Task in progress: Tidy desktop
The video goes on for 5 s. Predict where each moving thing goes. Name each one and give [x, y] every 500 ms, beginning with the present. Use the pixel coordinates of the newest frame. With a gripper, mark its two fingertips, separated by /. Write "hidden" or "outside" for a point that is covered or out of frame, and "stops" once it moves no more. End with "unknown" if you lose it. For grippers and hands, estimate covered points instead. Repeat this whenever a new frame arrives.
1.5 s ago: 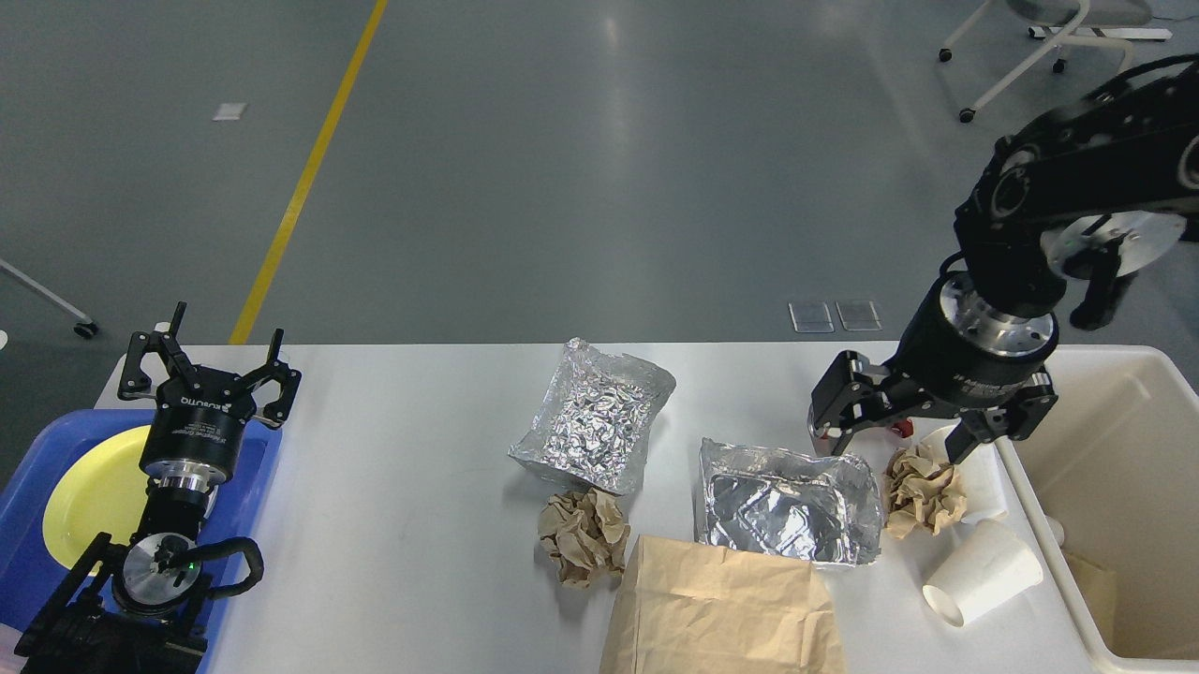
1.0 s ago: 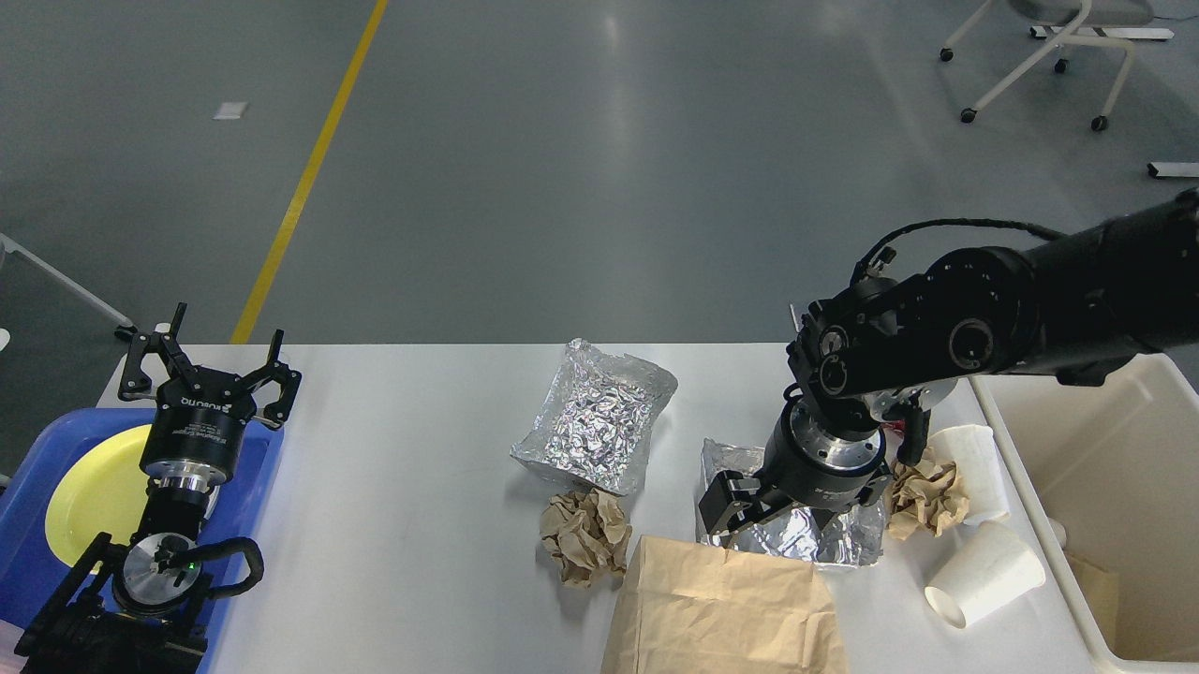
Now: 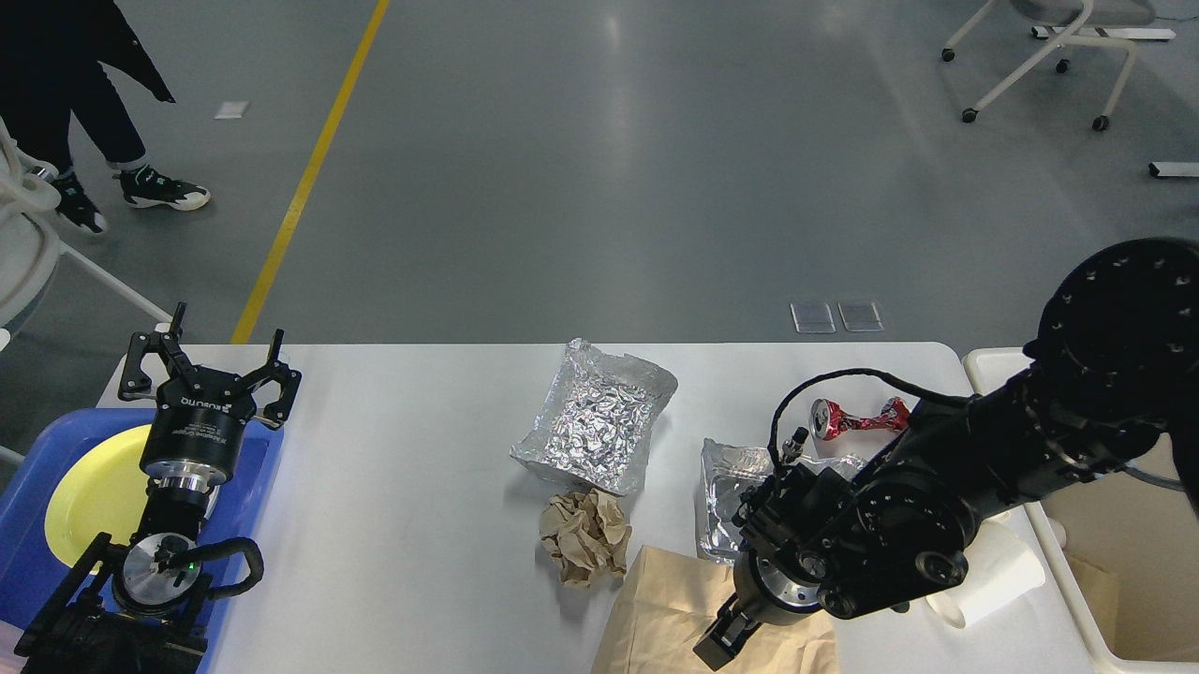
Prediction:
brown paper bag: [717, 625] [717, 628] [717, 631] [718, 630] [746, 596] [783, 508] [923, 420] [1087, 374] [1112, 450] [1133, 511] [1136, 522]
robot's right gripper: [713, 635]/[759, 579] [727, 656]/[736, 643] [748, 651]/[748, 651] [762, 644]/[762, 644] [794, 595]/[794, 595] [834, 481]/[834, 481] [935, 425]/[935, 425] [1170, 375]/[1170, 375] outside outside [1176, 550]/[1176, 550]

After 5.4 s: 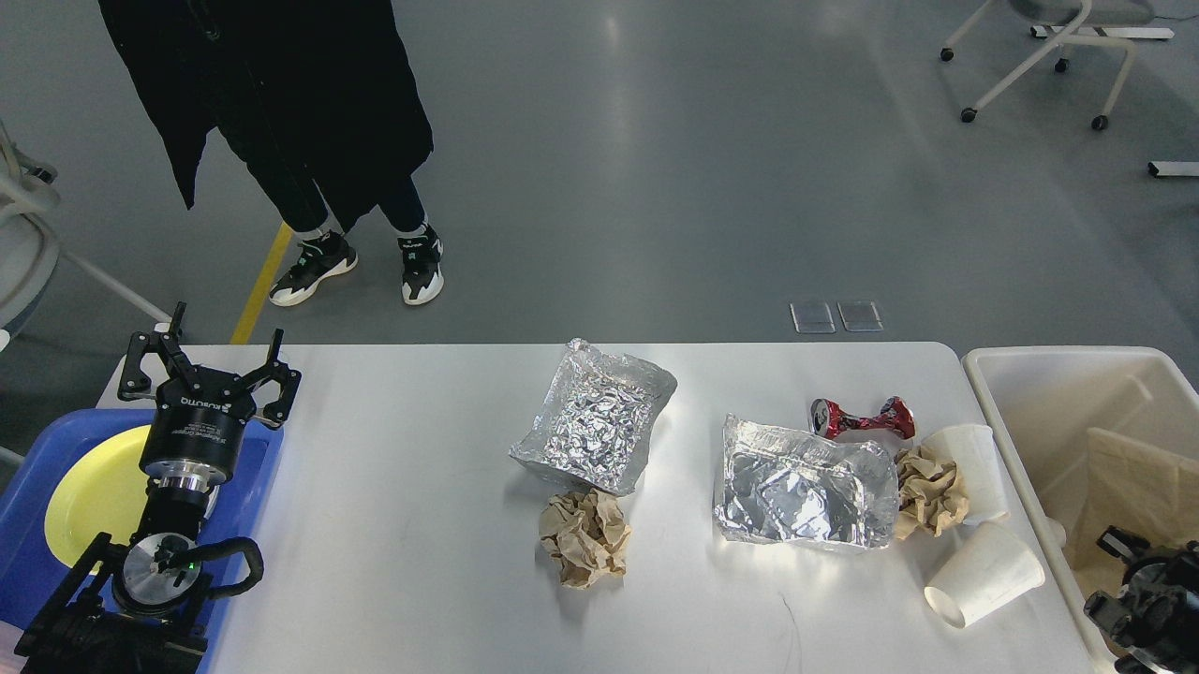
brown paper bag: [1137, 528] [1118, 564] [1112, 571] [1108, 571] [1105, 571] [1105, 571] [1105, 571] [1105, 571] [1105, 571] hidden hidden
robot's right gripper: [1134, 531]/outside [1133, 518]/outside [1114, 441]/outside [971, 401]/[1072, 406] [868, 425]/[978, 415] [863, 420]/[974, 415] [877, 414]/[987, 414] [787, 388]/[884, 399] [698, 445]/[774, 453] [675, 446]/[745, 456] [694, 462]/[739, 466]

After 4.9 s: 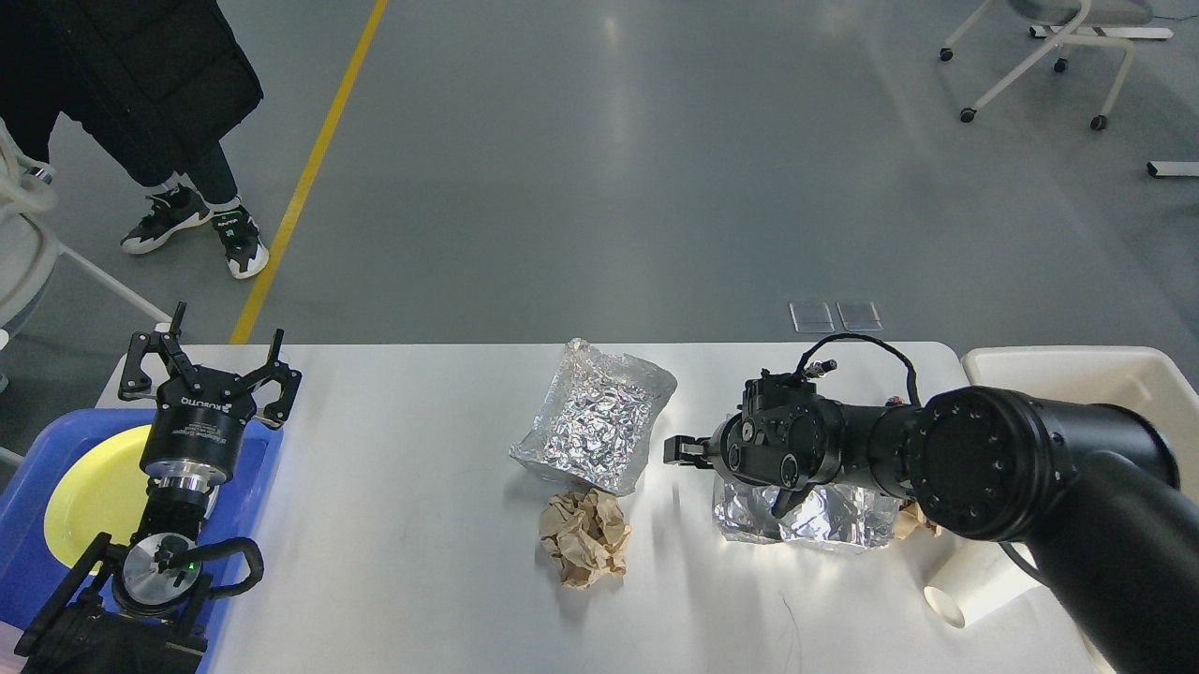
crumpled foil tray: [806, 485] [802, 479] [797, 473] [805, 451] [900, 399] [1042, 391] [1158, 404] [1192, 469] [1166, 518] [1137, 545] [1120, 570]
robot's right gripper: [693, 457]/[743, 461] [715, 473]/[718, 473] [711, 479]/[711, 479] [713, 445]/[713, 445] [782, 371]/[782, 371] [853, 399]/[853, 399] [1071, 375]/[1071, 375] [1183, 425]/[1183, 425] [1139, 454]/[1139, 454] [1099, 474]/[1100, 475] [1090, 446]/[1151, 504]

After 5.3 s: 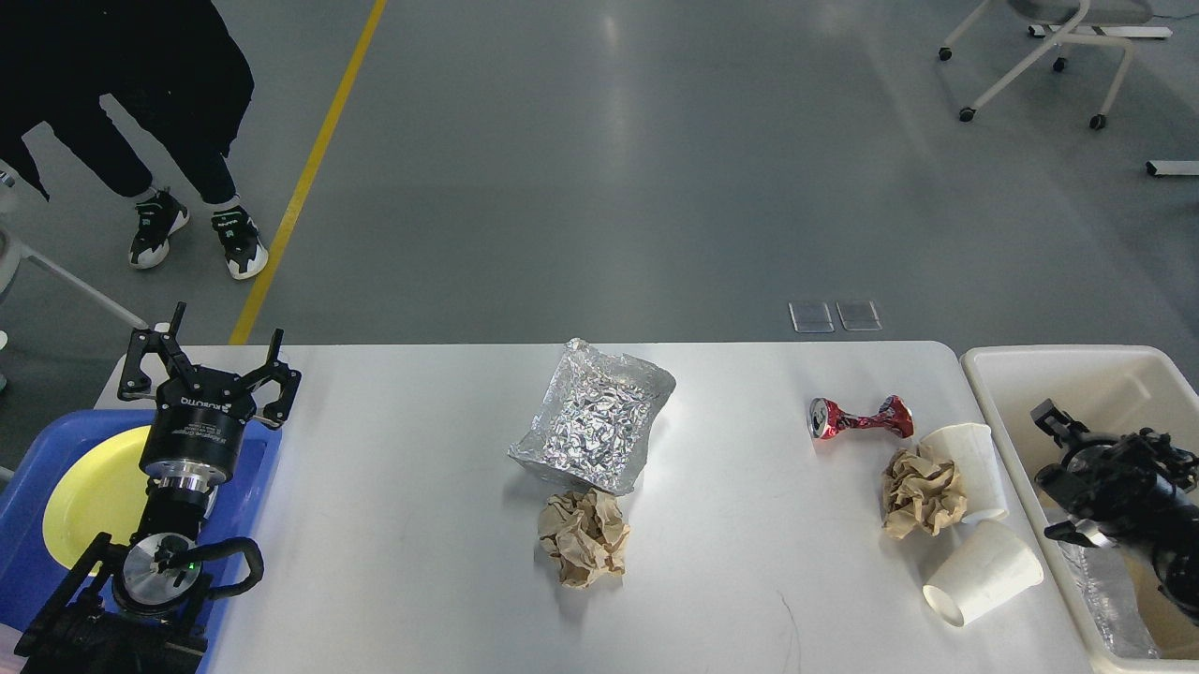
robot's right gripper: [1072, 426]/[1133, 482] [989, 323]/[1067, 353] [830, 353]/[920, 342] [782, 386]/[890, 372] [763, 399]/[873, 389] [706, 379]/[795, 393] [631, 417]/[700, 443] [625, 434]/[685, 471] [597, 463]/[654, 500] [604, 480]/[641, 508] [633, 486]/[633, 486]

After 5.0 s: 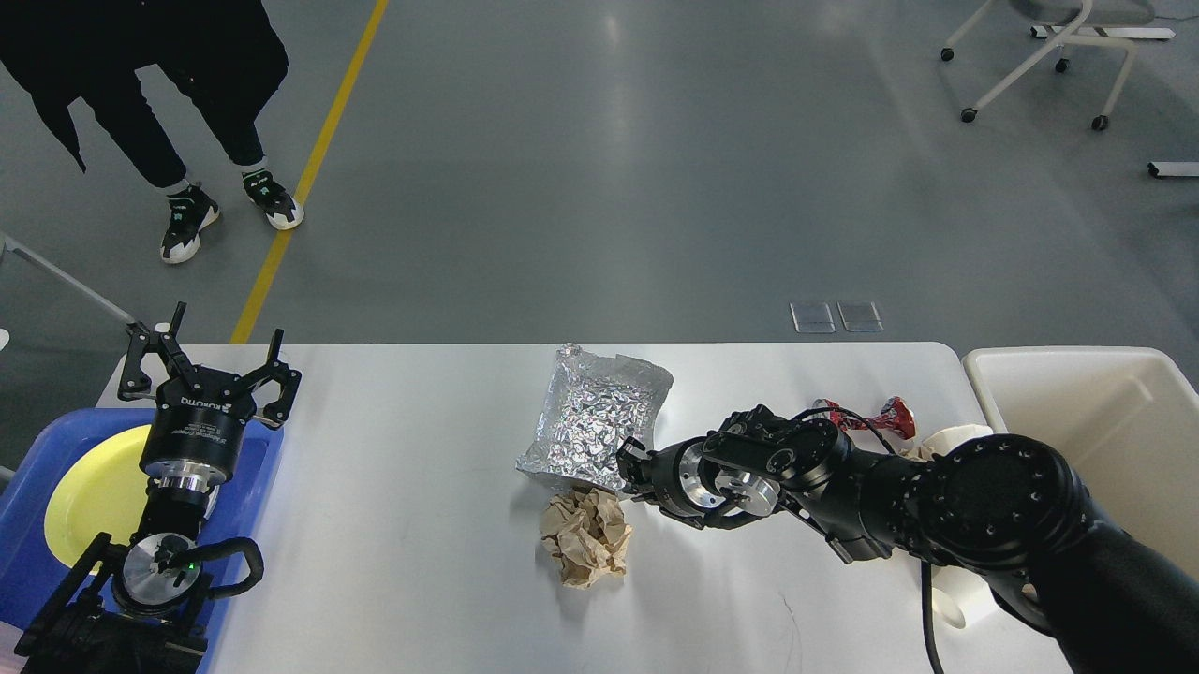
crinkled square foil sheet: [596, 419] [627, 381] [668, 333] [727, 329] [817, 384] [1059, 374] [1151, 443] [1137, 483] [1122, 498] [1110, 510] [1109, 519]
robot's right gripper: [633, 487]/[633, 487] [635, 466]/[635, 466] [700, 377]/[700, 377] [844, 377]/[844, 377] [928, 414]/[928, 414] [1196, 405]/[1196, 405] outside [1174, 571]/[1174, 571] [1135, 541]/outside [1135, 525]/outside [1101, 415]/[1190, 450]

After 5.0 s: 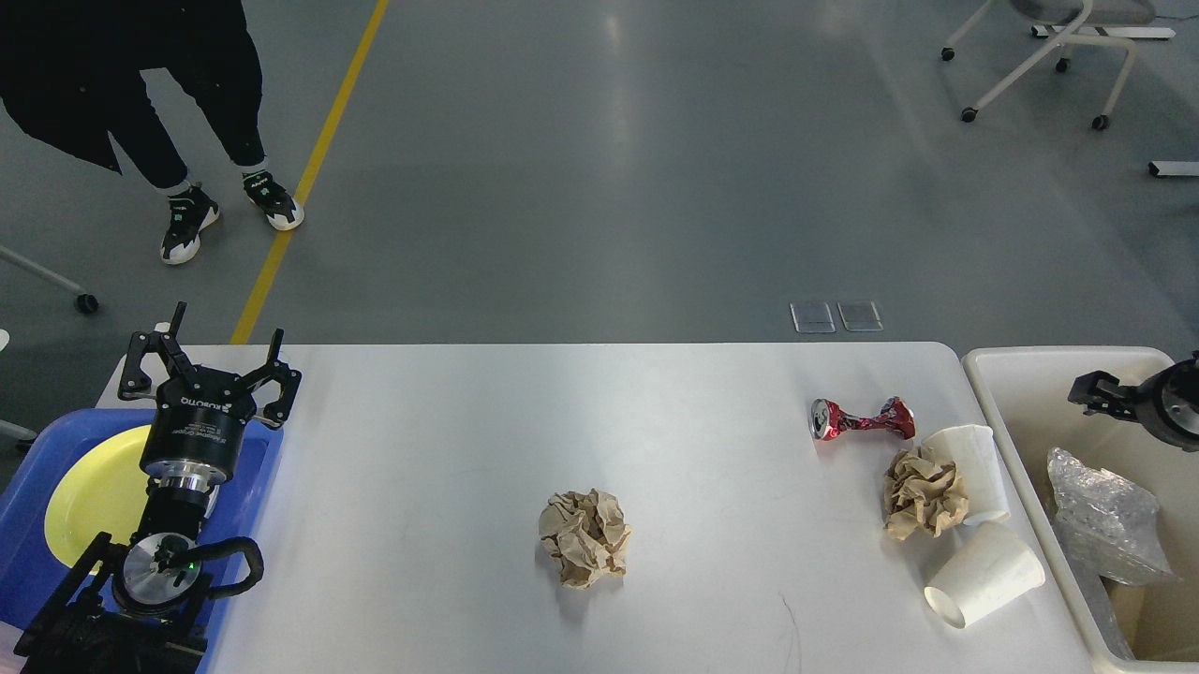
crumpled brown paper ball: [585, 535] [585, 535] [585, 535] [585, 535] [585, 535] [585, 535] [585, 535] [580, 535] [569, 535] [615, 516] [743, 457]
robot's right gripper: [1103, 419]/[1192, 455] [967, 297]/[1072, 285] [852, 382]/[969, 369] [792, 378]/[900, 382] [589, 464]/[672, 473] [543, 516]/[617, 532] [565, 512]/[635, 529] [583, 523]/[622, 538] [594, 531]/[594, 531] [635, 508]/[635, 508] [784, 428]/[784, 428]

